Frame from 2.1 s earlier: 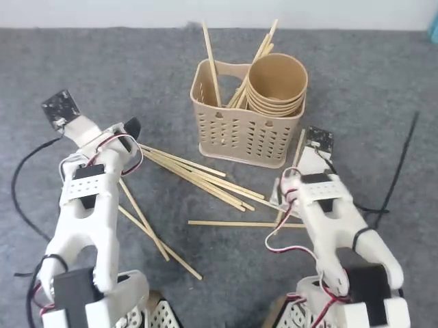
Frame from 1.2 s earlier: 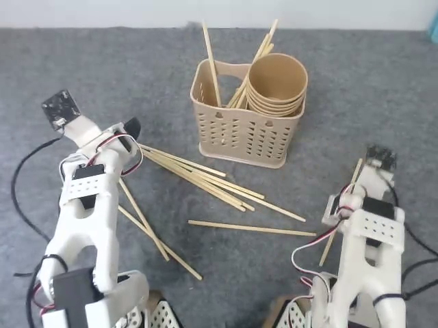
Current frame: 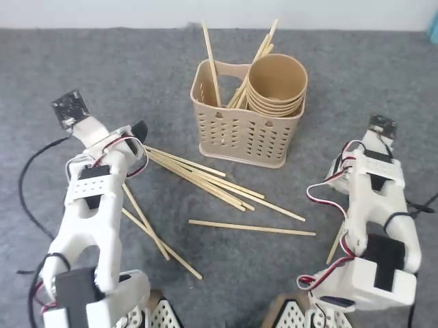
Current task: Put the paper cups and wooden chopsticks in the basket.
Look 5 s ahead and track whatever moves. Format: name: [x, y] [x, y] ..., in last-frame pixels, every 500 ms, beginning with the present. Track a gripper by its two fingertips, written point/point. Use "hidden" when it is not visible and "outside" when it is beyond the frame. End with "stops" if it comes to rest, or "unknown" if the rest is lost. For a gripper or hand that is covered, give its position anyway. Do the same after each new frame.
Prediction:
wooden chopstick: [348, 211] [348, 210] [345, 208] [335, 204] [330, 201] [329, 198] [328, 201] [327, 202] [327, 202] [328, 201] [335, 197]
wooden chopstick: [172, 156] [172, 156] [172, 156] [172, 156] [172, 155] [172, 149] [173, 148] [161, 165] [158, 168] [166, 151] [160, 160]
wooden chopstick: [140, 213] [140, 213] [140, 213] [140, 213] [140, 213] [140, 213] [140, 213] [136, 214] [132, 216] [129, 217] [129, 217]
wooden chopstick: [191, 176] [191, 176] [191, 176] [191, 176] [191, 176] [191, 176] [191, 176] [166, 219] [139, 266] [120, 294] [120, 294]
wooden chopstick: [249, 196] [249, 196] [249, 196] [249, 196] [249, 196] [249, 196] [249, 196] [242, 210] [236, 222] [236, 224] [240, 225]
wooden chopstick: [209, 176] [209, 176] [209, 176] [209, 176] [209, 176] [209, 176] [209, 176] [190, 196] [175, 213] [174, 214] [173, 217]
wooden chopstick: [203, 181] [203, 181] [203, 181] [203, 181] [203, 181] [203, 181] [203, 181] [183, 210] [166, 232] [162, 232] [162, 232]
wooden chopstick: [194, 182] [194, 182] [194, 182] [194, 182] [194, 182] [194, 182] [194, 182] [176, 213] [159, 244] [155, 259] [155, 259]
left gripper: [122, 138]/[144, 122] [123, 139]/[145, 123] [124, 141]/[147, 125] [127, 146]/[150, 133] [119, 147]/[135, 135] [121, 139]/[127, 134] [124, 138]/[128, 135] [124, 141]/[128, 138] [129, 131]/[133, 128] [140, 109]/[144, 106] [133, 113]/[138, 111]
right gripper: [355, 182]/[362, 184] [357, 178]/[364, 180] [358, 175]/[365, 178] [356, 174]/[361, 177] [348, 173]/[352, 176] [347, 171]/[351, 174] [345, 173]/[349, 176] [344, 174]/[348, 176] [344, 174]/[348, 176] [346, 173]/[350, 176] [354, 171]/[358, 173]

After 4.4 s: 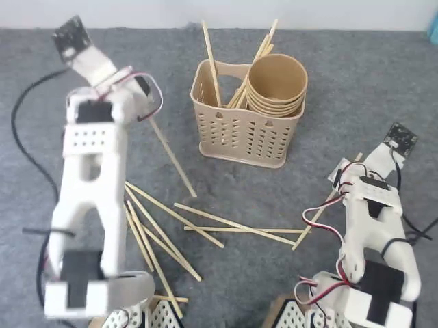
wooden chopstick: [327, 202] [333, 198] [339, 195] [357, 112] [332, 73] [279, 63] [227, 53] [229, 60] stops
wooden chopstick: [168, 149] [162, 158] [155, 167] [153, 161] [154, 159] [156, 161] [159, 163] [160, 165] [160, 166] [158, 163] [146, 148]
wooden chopstick: [174, 214] [173, 216] [172, 219] [171, 221] [170, 222] stops
left gripper: [141, 108]/[146, 105] [134, 112]/[139, 110] [128, 117]/[133, 115] [130, 110]/[135, 108] [134, 107]/[138, 106] [137, 108]/[142, 107] [141, 109]/[146, 108] [143, 112]/[147, 111] [143, 113]/[148, 112] [140, 111]/[144, 110] [122, 100]/[128, 98]
right gripper: [344, 174]/[348, 176] [352, 171]/[357, 174] [361, 169]/[365, 172] [379, 79]/[387, 85] [350, 35]/[358, 41] [288, 22]/[296, 25] [227, 8]/[234, 10] [225, 30]/[247, 31] [262, 78]/[290, 78] [310, 141]/[337, 141] [313, 167]/[337, 167]

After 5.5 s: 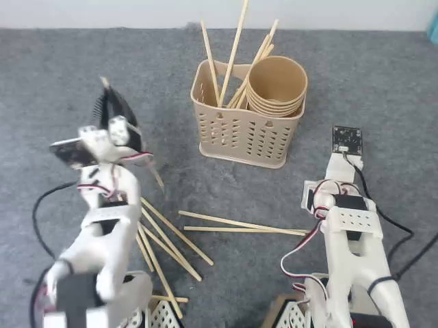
wooden chopstick: [133, 133] [163, 72] [187, 42] [197, 59] [208, 74] [210, 77] stops
wooden chopstick: [129, 217] [129, 217] [129, 217] [129, 217] [129, 217] [129, 217] [129, 217] [129, 217] [129, 217] [98, 214] [60, 209]
left gripper: [105, 89]/[111, 86] [134, 33]/[140, 32] [162, 0]/[168, 0] [174, 0]/[180, 0] [170, 12]/[214, 9] [98, 105]/[133, 93] [87, 139]/[110, 128] [94, 153]/[109, 146] [101, 168]/[108, 164] [75, 175]/[79, 172] [41, 180]/[43, 177]
right gripper: [316, 194]/[338, 194] [316, 194]/[338, 194] [316, 194]/[338, 193] [315, 194]/[337, 193] [315, 194]/[337, 193] [315, 194]/[337, 193] [315, 194]/[337, 193] [315, 194]/[337, 193] [315, 194]/[337, 193] [311, 196]/[333, 194] [306, 197]/[327, 195]

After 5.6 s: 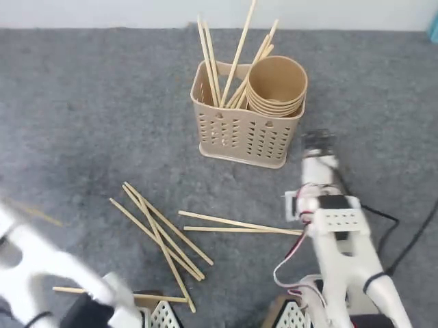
wooden chopstick: [14, 204] hidden hidden hidden hidden hidden hidden hidden [11, 198] [109, 187] [96, 168]
wooden chopstick: [120, 294] [120, 294] [120, 294] [120, 294] [120, 294] [120, 294] [122, 294] [135, 284] [179, 232] [193, 224] [193, 223]
left gripper: [0, 186]/[0, 182] outside outside outside outside outside outside outside outside [78, 150]/[83, 147] [51, 156]/[53, 152]
right gripper: [300, 200]/[320, 197] [234, 258]/[246, 244] [191, 296]/[197, 276] [184, 304]/[187, 285] [178, 307]/[181, 289] [175, 307]/[176, 291] [172, 303]/[173, 295] [180, 292]/[181, 288] [216, 249]/[219, 244] [254, 225]/[270, 210] [194, 213]/[206, 198]

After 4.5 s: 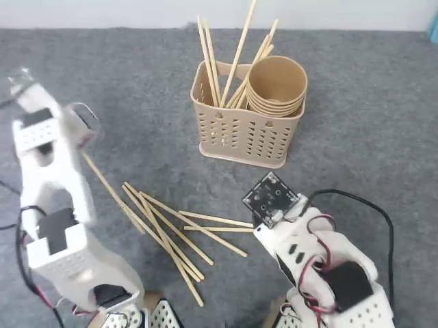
wooden chopstick: [109, 187] [96, 168] [92, 166] [87, 165] [86, 164] [88, 164] [89, 164] [101, 169] stops
wooden chopstick: [193, 224] [193, 223] [191, 225] [188, 227] [187, 227] [185, 226] [183, 224] [204, 153] [227, 48] [214, 53] [219, 67]
wooden chopstick: [170, 249] [168, 251] [164, 254] [160, 257] stops
left gripper: [78, 150]/[83, 147] [51, 156]/[53, 152] [47, 158]/[49, 153] [44, 160]/[45, 155] [43, 160]/[45, 155] [44, 159]/[46, 155] [45, 158]/[47, 154] [58, 155]/[60, 151] stops
right gripper: [254, 225]/[270, 210] [194, 213]/[206, 198] [185, 216]/[196, 204] [176, 219]/[186, 210] [171, 218]/[180, 211] [170, 216]/[176, 211] [168, 213]/[172, 210] [188, 135]/[196, 131] [234, 10]/[244, 9] [199, 15]/[207, 12] [239, 14]/[260, 12]

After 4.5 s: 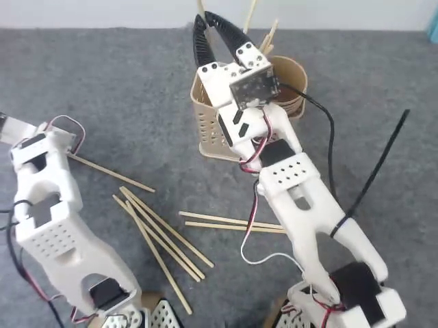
wooden chopstick: [103, 169] [103, 169] [102, 167] [102, 163] [104, 117] [126, 29] [201, 43] [206, 61] [203, 69] [203, 73] [203, 74]
wooden chopstick: [214, 53] [219, 67] [221, 73] stops
left gripper: [60, 153]/[63, 149] [60, 153]/[63, 149] [60, 150]/[63, 146] [60, 145]/[62, 141] [65, 92]/[69, 89] [92, 0]/[99, 0] [193, 2]/[199, 2] [206, 6]/[212, 7] [178, 33]/[216, 39] [104, 124]/[153, 117] [104, 193]/[143, 179]
right gripper: [199, 15]/[207, 12] [239, 14]/[260, 12] [267, 67]/[288, 65] [287, 156]/[298, 154] [294, 193]/[301, 191] [292, 195]/[298, 192] stops

